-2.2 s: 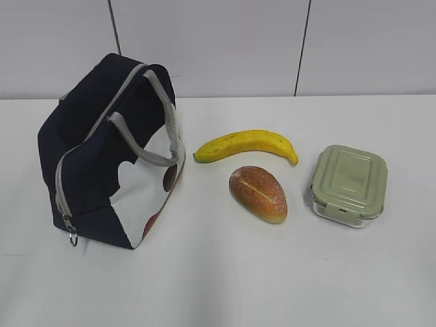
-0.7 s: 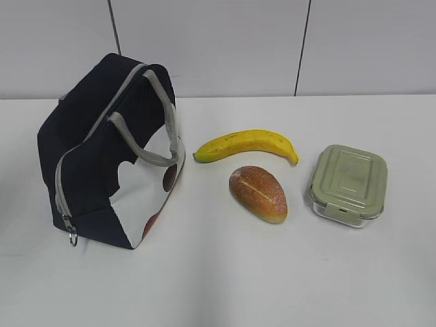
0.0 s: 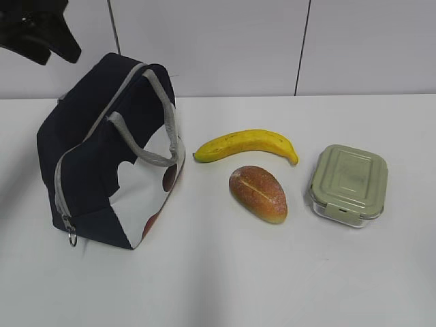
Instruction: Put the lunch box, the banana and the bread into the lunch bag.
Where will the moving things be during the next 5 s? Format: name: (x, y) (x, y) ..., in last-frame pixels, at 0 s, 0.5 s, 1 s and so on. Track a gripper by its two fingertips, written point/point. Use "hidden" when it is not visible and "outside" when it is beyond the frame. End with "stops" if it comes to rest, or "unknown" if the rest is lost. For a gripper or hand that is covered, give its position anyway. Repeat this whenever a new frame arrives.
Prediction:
navy and white lunch bag: (111, 153) (112, 152) (112, 152) (115, 151) (122, 149) stops
robot's left gripper: (51, 58)/(76, 57) (77, 75)/(95, 73) (92, 88)/(99, 87) (102, 85)/(102, 85) (114, 79)/(114, 79) stops
robot's right gripper: outside outside outside outside outside outside outside (390, 176)/(432, 185) (387, 171)/(420, 184) (382, 173)/(404, 192) (369, 180)/(388, 200)

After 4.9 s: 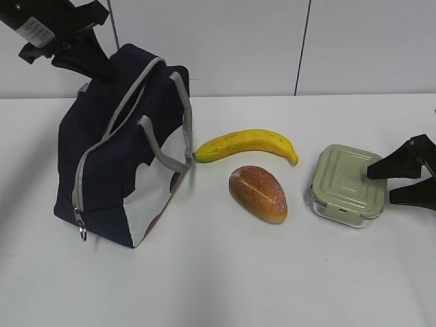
navy and white lunch bag: (123, 148) (123, 148) (123, 148) (123, 148) (123, 148) (125, 147) (127, 147) (129, 146) (132, 146) stops
lunch box with green lid: (348, 185) (346, 185) (343, 184) (343, 184) (339, 165) (277, 109) (214, 54) (190, 57) (176, 80) (163, 103) (152, 120)
robot's left gripper: (114, 79)/(114, 79) (114, 79)/(114, 79) (114, 79)/(114, 79) (114, 79)/(114, 79) (114, 79)/(114, 79) (118, 76)/(118, 76) (119, 75)/(119, 75) (121, 74)/(121, 74) stops
robot's right gripper: (370, 178)/(390, 198) (362, 181)/(379, 200) (359, 185)/(370, 200) (359, 183)/(368, 196) (354, 164)/(362, 178) (311, 101)/(320, 117) (239, 28)/(251, 52) (182, 55)/(201, 78) (204, 94)/(224, 110) (178, 97)/(200, 111) (159, 113)/(182, 126)

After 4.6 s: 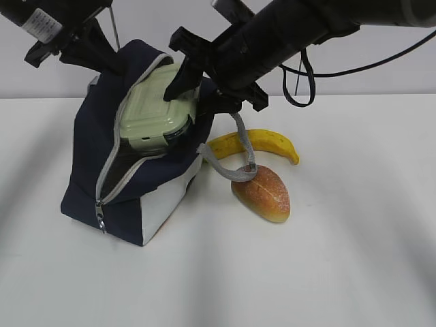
navy and white lunch bag: (135, 146) (134, 145) (134, 145) (134, 145) (134, 145) (132, 145) (131, 145) (129, 145) (126, 146) stops
lunch box with green lid: (159, 109) (149, 124) (144, 143) (144, 155) (144, 160) (140, 162) (136, 162) hidden hidden hidden hidden
brown bread roll: (261, 193) (260, 193) (265, 191) (269, 189) (269, 189) (261, 194) stops
robot's left gripper: (123, 72)/(123, 72) (123, 72)/(123, 72) (123, 72)/(123, 72) (122, 73)/(122, 73) (122, 74)/(122, 74) (120, 74)/(120, 74) (118, 76)/(118, 76) (117, 77)/(117, 77) (113, 80)/(113, 80) stops
robot's right gripper: (172, 96)/(195, 110) (147, 115)/(170, 127) (139, 135)/(161, 146) (131, 146)/(156, 156) (154, 134)/(183, 147) (204, 53)/(236, 60) (273, 72)/(302, 59) (287, 123)/(304, 103) (274, 137)/(290, 119) (276, 136)/(291, 121) (267, 145)/(280, 131)

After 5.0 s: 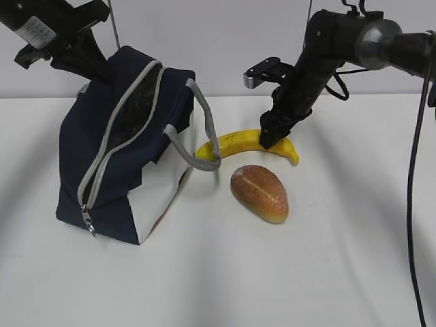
yellow banana: (246, 144) (246, 144) (246, 144) (244, 142) (261, 127) (293, 66) (314, 9) (259, 38) (203, 68) (178, 86) (163, 101)
robot's left gripper: (112, 80)/(112, 80) (112, 80)/(112, 80) (112, 80)/(112, 80) (112, 80)/(112, 80) (112, 80)/(112, 80) (113, 80)/(113, 80) (121, 74)/(121, 74) stops
robot's right gripper: (267, 145)/(280, 131) (263, 147)/(272, 130) (262, 148)/(268, 130) (261, 148)/(266, 136) (273, 136)/(279, 126) (314, 88)/(326, 80) (325, 14)/(343, 14) (278, 44)/(296, 59) (214, 80)/(237, 95) (191, 121)/(213, 136) (162, 110)/(181, 129)

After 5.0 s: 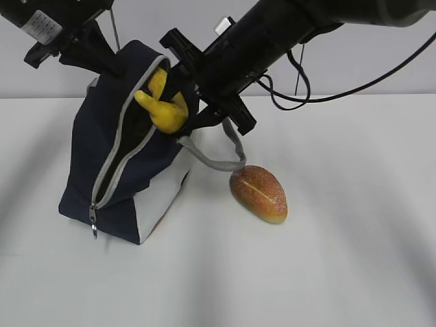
yellow banana: (163, 101) (154, 109) (151, 120) (155, 130) stops
brown bread roll: (258, 194) (259, 194) (260, 193) (262, 192) (260, 193) (259, 194) (259, 194) (259, 194) (259, 194) (259, 194) (259, 174)
robot's right gripper: (162, 110)/(181, 129) (146, 126)/(163, 143) (137, 109)/(169, 135) (148, 119)/(182, 138) (152, 98)/(191, 109) (205, 63)/(245, 60) (276, 149)/(310, 130) (265, 177)/(293, 153) (257, 194)/(283, 172) (244, 199)/(268, 179) (247, 203)/(265, 188)

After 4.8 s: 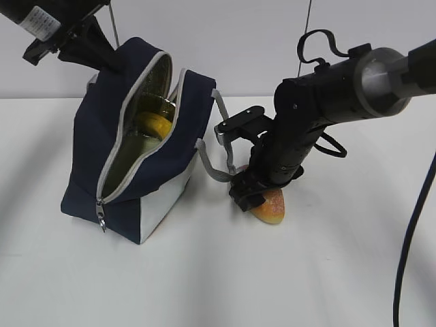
brown bread roll: (259, 194) (259, 144) (260, 94) (241, 78) (198, 107) (154, 136) (130, 158) (134, 163) stops
robot's right gripper: (245, 205)/(267, 187) (259, 196)/(277, 180) (299, 137)/(323, 125) (190, 55)/(219, 62) (147, 105)/(174, 116) (136, 113)/(172, 128) (128, 104)/(166, 116) (180, 120)/(215, 120) (202, 96)/(240, 95) (195, 113)/(229, 121) (186, 116)/(211, 130)

